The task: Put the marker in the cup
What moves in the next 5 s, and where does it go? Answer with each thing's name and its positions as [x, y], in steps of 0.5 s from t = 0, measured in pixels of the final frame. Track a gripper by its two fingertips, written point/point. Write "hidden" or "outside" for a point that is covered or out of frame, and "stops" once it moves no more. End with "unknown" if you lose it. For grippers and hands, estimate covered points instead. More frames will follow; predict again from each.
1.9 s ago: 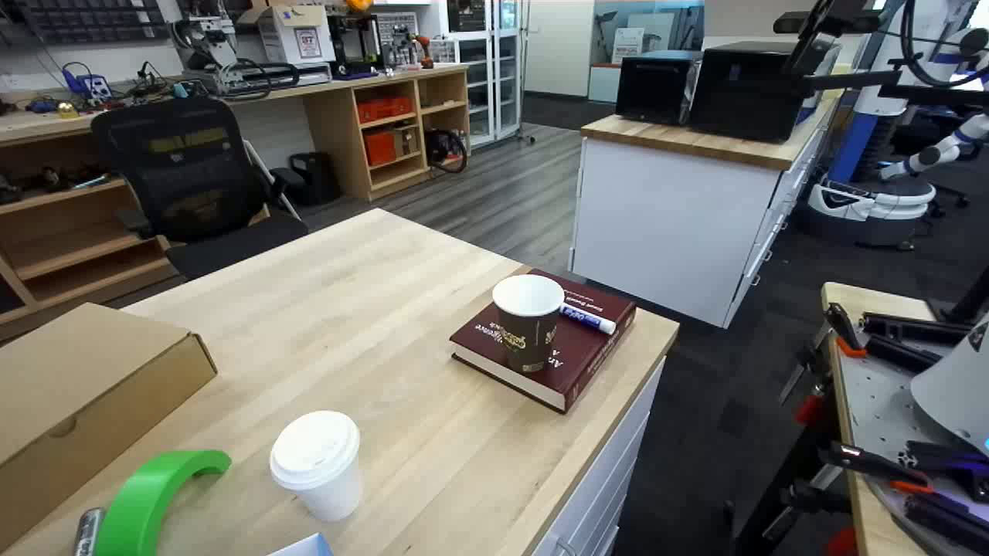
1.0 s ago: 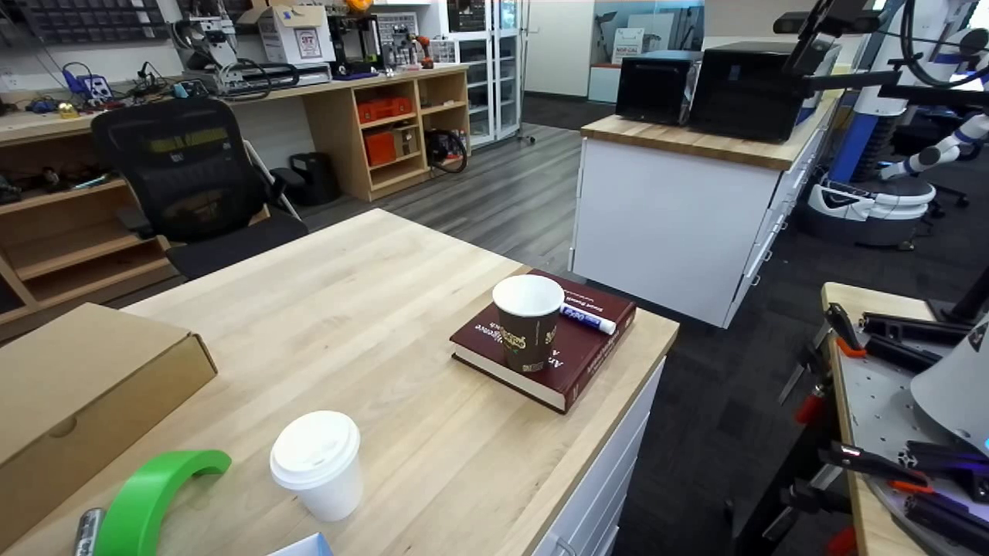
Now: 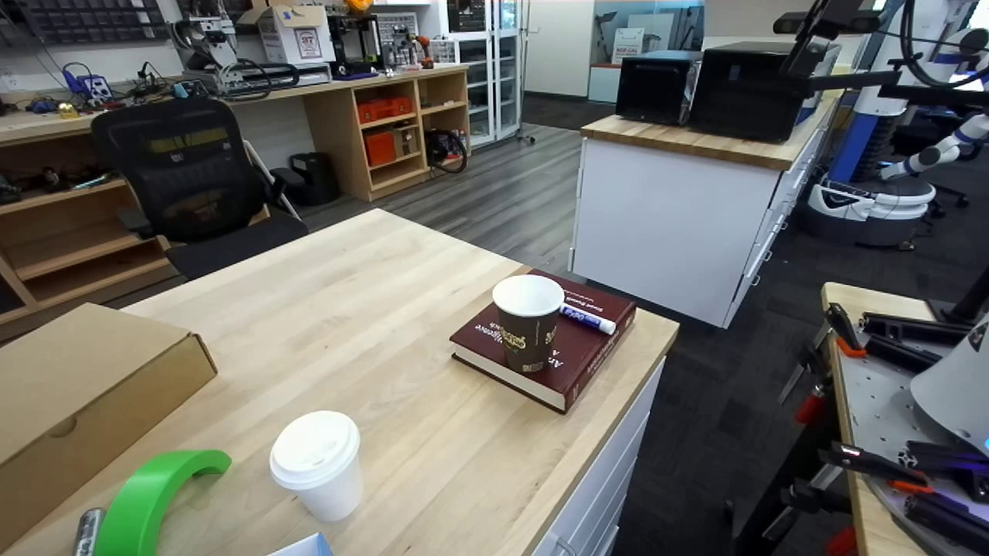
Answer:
gripper: [786, 75]/[796, 75] [744, 98]/[735, 105] [682, 129]/[658, 137] [631, 174]/[605, 188] [613, 206]/[587, 223] [612, 208]/[586, 225] [611, 235]/[586, 256] [605, 261]/[579, 285] [612, 286]/[585, 312] [611, 300]/[584, 327] [608, 314]/[587, 335]

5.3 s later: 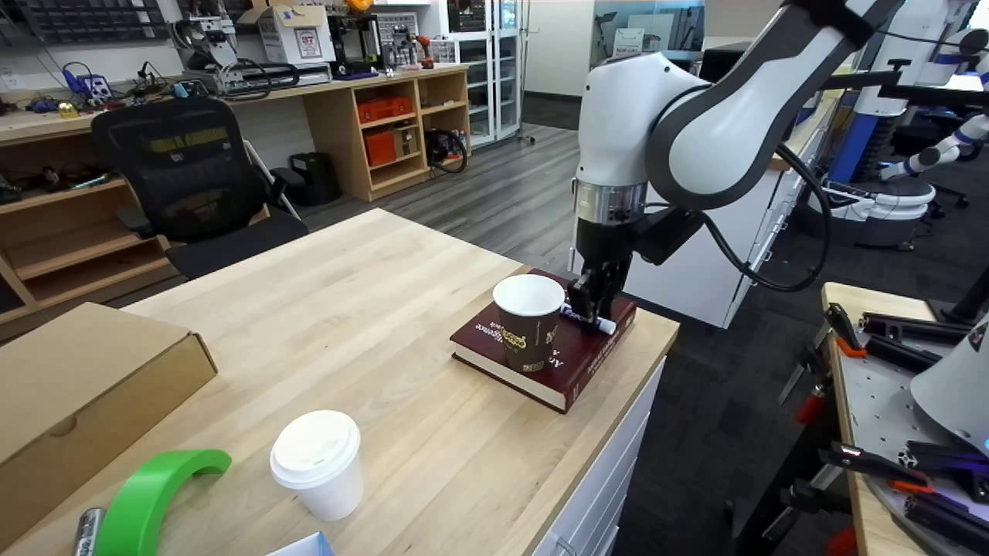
blue and white Expo marker: [579, 315] [578, 315] [574, 277] [570, 237] [568, 200] [574, 187] [579, 205] [571, 221] [564, 237] [564, 254] [558, 274]
gripper: [602, 317]/[588, 330] [594, 322]/[588, 328] [589, 291]/[583, 296] [591, 246]/[586, 252] [586, 203]/[583, 209] [598, 185]/[599, 191] [601, 200]/[604, 207] [593, 210]/[597, 216] [581, 225]/[586, 231] [580, 242]/[585, 247] [579, 250]/[585, 255]

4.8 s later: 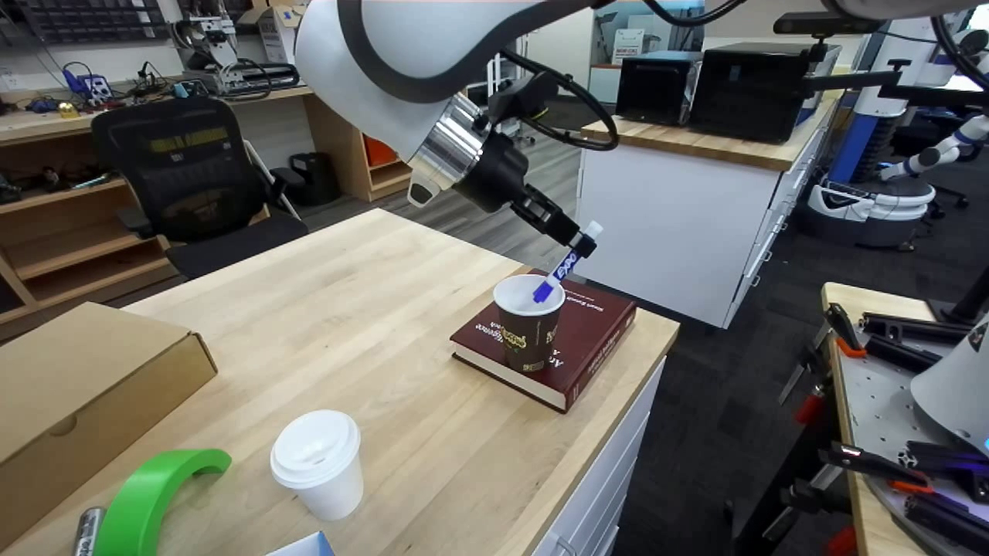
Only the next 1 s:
blue and white Expo marker: [567, 263] [545, 291] [524, 320]
gripper: [582, 247]/[588, 251] [568, 256]/[575, 261] [541, 247]/[563, 261]

